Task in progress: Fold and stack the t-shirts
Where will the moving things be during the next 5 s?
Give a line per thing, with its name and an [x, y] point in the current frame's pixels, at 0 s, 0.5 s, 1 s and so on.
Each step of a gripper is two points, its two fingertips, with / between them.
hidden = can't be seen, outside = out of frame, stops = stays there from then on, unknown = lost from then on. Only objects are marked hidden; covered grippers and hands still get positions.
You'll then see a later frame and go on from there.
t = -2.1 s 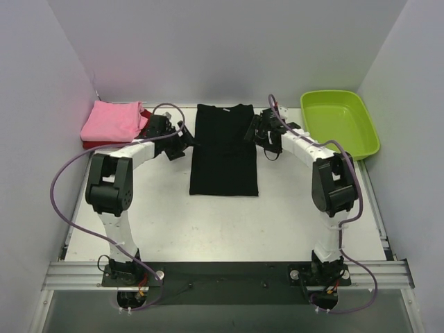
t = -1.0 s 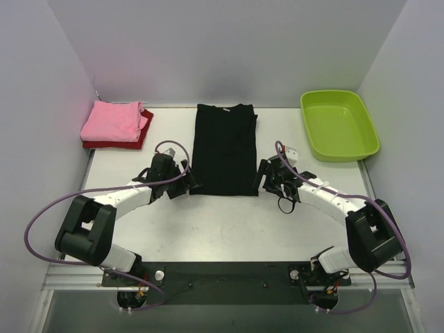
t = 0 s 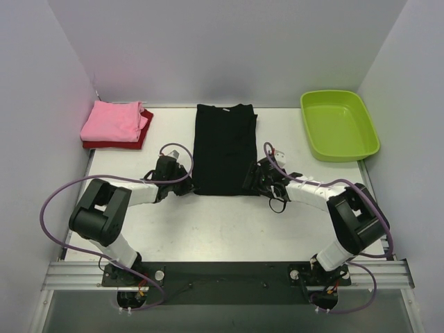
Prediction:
black t-shirt: [225, 150] [223, 159] [220, 169] [217, 185] [216, 181] [216, 173] [216, 169] [214, 165] [212, 162] stops
left gripper: [192, 191]/[196, 188] [194, 203]/[198, 200] [196, 216]/[200, 213] [194, 229]/[197, 226] [189, 208]/[193, 205] [185, 181]/[187, 178] [181, 163]/[185, 158] [176, 158]/[184, 149] [171, 153]/[183, 140] [180, 154]/[197, 140] [191, 163]/[209, 149]
right gripper: [244, 187]/[256, 192] [246, 197]/[254, 201] [248, 209]/[252, 212] [249, 223]/[252, 226] [247, 202]/[250, 205] [243, 171]/[246, 174] [239, 153]/[243, 156] [235, 144]/[243, 148] [230, 135]/[242, 140] [216, 131]/[232, 137] [205, 130]/[223, 137]

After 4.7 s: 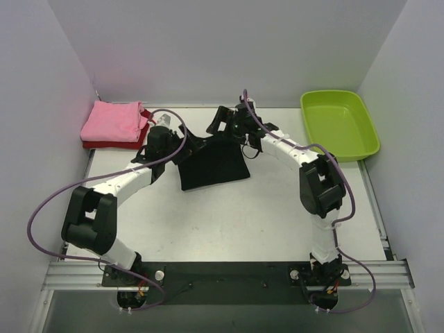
black t-shirt: [212, 160] [212, 160] [212, 160] [212, 160] [212, 160] [212, 160] [204, 157] stops
left gripper: [189, 157]/[207, 142] [193, 167]/[210, 154] [197, 168]/[213, 156] [200, 162]/[216, 151] [204, 155]/[219, 145] [191, 152]/[206, 142] [180, 151]/[194, 139] [162, 138]/[178, 125] [140, 130]/[156, 116] [141, 131]/[154, 120] [143, 131]/[152, 124]
right gripper: [207, 131]/[225, 137] [204, 129]/[222, 136] [207, 131]/[225, 140] [217, 137]/[234, 146] [226, 144]/[243, 152] [219, 149]/[236, 158] [214, 152]/[231, 161] [202, 145]/[221, 153] [196, 146]/[215, 153] [199, 157]/[218, 163] [203, 168]/[221, 173]

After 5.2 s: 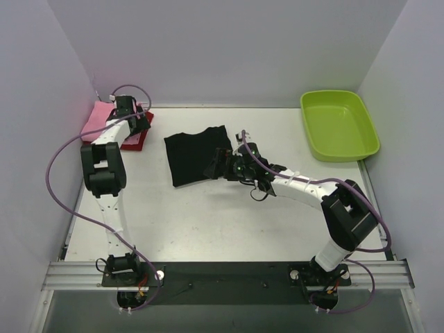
black t-shirt: [201, 156] [201, 156] [202, 156] [206, 158] [213, 160] [219, 164] [224, 169] [230, 173] [241, 188] [246, 197] [248, 198]
folded pink t-shirt: [114, 123] [121, 135] [133, 145] [140, 152] [143, 160] stops
folded dark red t-shirt: [118, 130] [125, 141] [136, 151] [143, 159] [145, 167] stops
left gripper: [144, 132]/[151, 126] [155, 142]/[160, 137] [169, 151]/[174, 146] [176, 159]/[182, 154] [178, 168]/[184, 163] [187, 179]/[190, 172] [197, 191]/[198, 180] [208, 203]/[205, 189] [211, 212]/[209, 198] [213, 217]/[214, 203] [215, 217]/[220, 203]
right gripper: [205, 173]/[222, 178] [208, 174]/[222, 181] [211, 176]/[224, 185] [211, 179]/[224, 188] [211, 182]/[222, 190] [215, 180]/[227, 188] [220, 178]/[233, 185] [225, 175]/[239, 182] [232, 196]/[248, 201] [239, 206]/[256, 211] [242, 208]/[259, 212]

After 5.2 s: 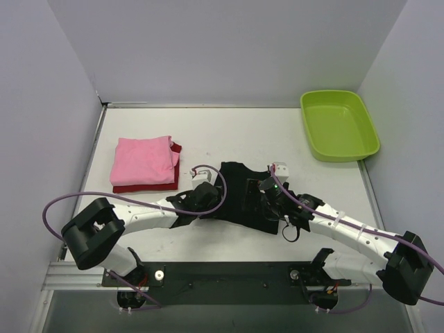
black t-shirt: [248, 198] [252, 196] [246, 205] [240, 209] [238, 209] [235, 212] [223, 198] [204, 171] [182, 152] [164, 150] [153, 149]
left gripper: [216, 216]/[222, 203] [218, 217]/[222, 209] [209, 229]/[213, 222] [204, 235]/[207, 230] [203, 235]/[205, 231] [199, 234]/[202, 231] [187, 218]/[190, 215] [168, 190]/[171, 187] [145, 168]/[148, 165] [124, 165]/[127, 162] [112, 167]/[115, 163]
right gripper: [242, 209]/[260, 213] [244, 210]/[262, 213] [253, 196]/[268, 200] [254, 187]/[268, 190] [255, 185]/[266, 188] [254, 191]/[260, 193] [241, 177]/[245, 179] [220, 146]/[223, 148] [201, 126]/[205, 128] [189, 123]/[192, 125] [179, 122]/[183, 125]

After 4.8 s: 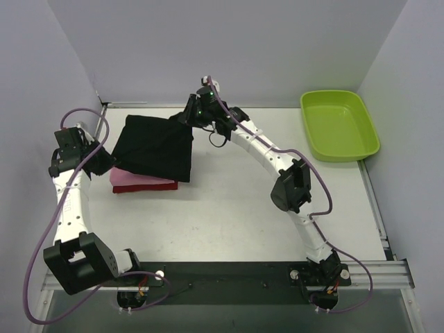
black t-shirt: [154, 148] [149, 151] [145, 153] [142, 157] [140, 159] stops
left gripper: [113, 165]/[116, 162] [110, 170]/[113, 166] [107, 175]/[110, 171] [104, 179]/[108, 173] [102, 185]/[107, 173] [100, 175]/[109, 161] [98, 153]/[112, 139] [120, 144]/[135, 131] [128, 147]/[144, 135] [126, 155]/[141, 145] [118, 147]/[134, 134]
right gripper: [180, 121]/[184, 123] [175, 124]/[180, 127] [171, 128]/[176, 131] [167, 128]/[178, 133] [170, 132]/[186, 139] [166, 138]/[184, 144] [151, 138]/[171, 146] [132, 163]/[152, 170] [137, 175]/[156, 180] [139, 176]/[157, 182] [142, 172]/[161, 177]

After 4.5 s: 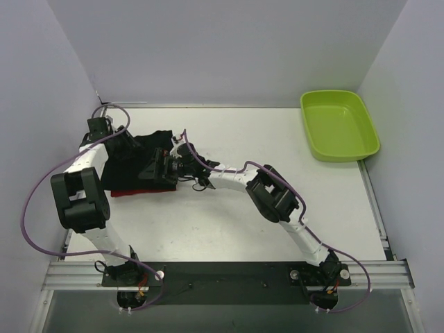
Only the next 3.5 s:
left gripper: [126, 156]/[141, 146] [118, 146]/[133, 133] [110, 135]/[126, 121] [107, 134]/[123, 118] [123, 166]/[138, 150] [128, 180]/[143, 164] [129, 186]/[145, 170] [131, 183]/[148, 169]
right gripper: [139, 176]/[157, 182] [142, 172]/[161, 177] [145, 168]/[165, 172] [153, 160]/[172, 165] [196, 153]/[212, 157] [254, 169]/[284, 171] [284, 170]/[332, 174] [289, 163]/[337, 166]

